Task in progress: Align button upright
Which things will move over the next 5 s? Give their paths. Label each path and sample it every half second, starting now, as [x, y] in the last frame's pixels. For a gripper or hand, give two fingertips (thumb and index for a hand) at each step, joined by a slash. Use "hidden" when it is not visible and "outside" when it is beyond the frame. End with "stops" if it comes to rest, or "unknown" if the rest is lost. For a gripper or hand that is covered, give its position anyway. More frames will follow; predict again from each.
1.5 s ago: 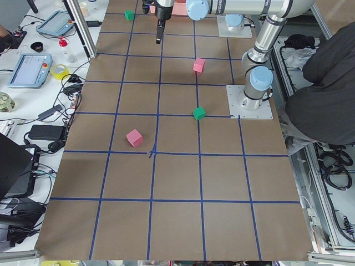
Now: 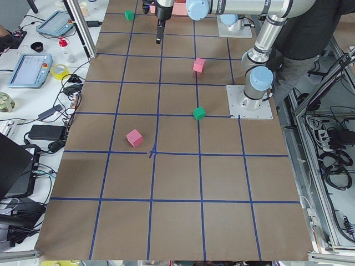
robot's right gripper: outside outside [165, 0]/outside [167, 2]/outside [168, 3]/outside [167, 4]/outside [168, 5]/outside [168, 5]/outside [170, 6]/[171, 0] [170, 6]/[171, 2] [169, 1]/outside

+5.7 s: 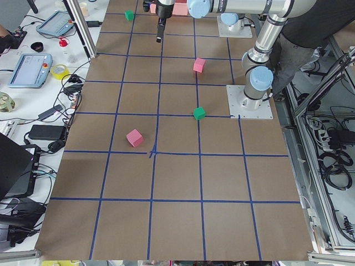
person's hand: outside outside outside outside outside [343, 9]/[350, 15] [346, 42]/[350, 51] [349, 82]/[351, 97] outside outside outside
robot's right gripper: outside outside [153, 22]/[154, 18] [155, 44]/[155, 40] [158, 55]/[158, 51] [160, 59]/[160, 55] [160, 59]/[160, 56] [161, 56]/[160, 48] [162, 29]/[161, 21] outside outside

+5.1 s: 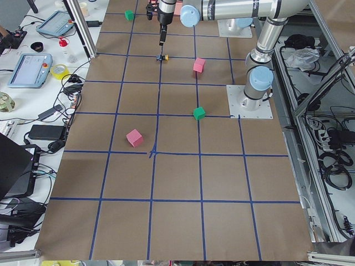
yellow-capped push button: [162, 58] [162, 58] [162, 58] [162, 58] [162, 58] [162, 57] [160, 54] [158, 46] [156, 42] hidden hidden
robot's left gripper: [161, 46]/[161, 35] [167, 47]/[167, 37] [171, 54]/[171, 44] [168, 60]/[168, 51] [167, 64]/[167, 55] [166, 62]/[166, 57] [164, 57]/[164, 53] [159, 48]/[159, 44] [164, 41]/[161, 37] [163, 42]/[158, 39] [163, 46]/[158, 44]

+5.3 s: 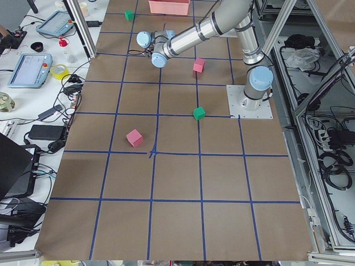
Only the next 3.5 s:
robot's left gripper: [164, 47]/[159, 45] [165, 46]/[160, 45] [167, 48]/[157, 44] [165, 41]/[153, 35] [170, 23]/[158, 13] [175, 16]/[166, 2] [170, 24]/[169, 10] [161, 33]/[166, 21]

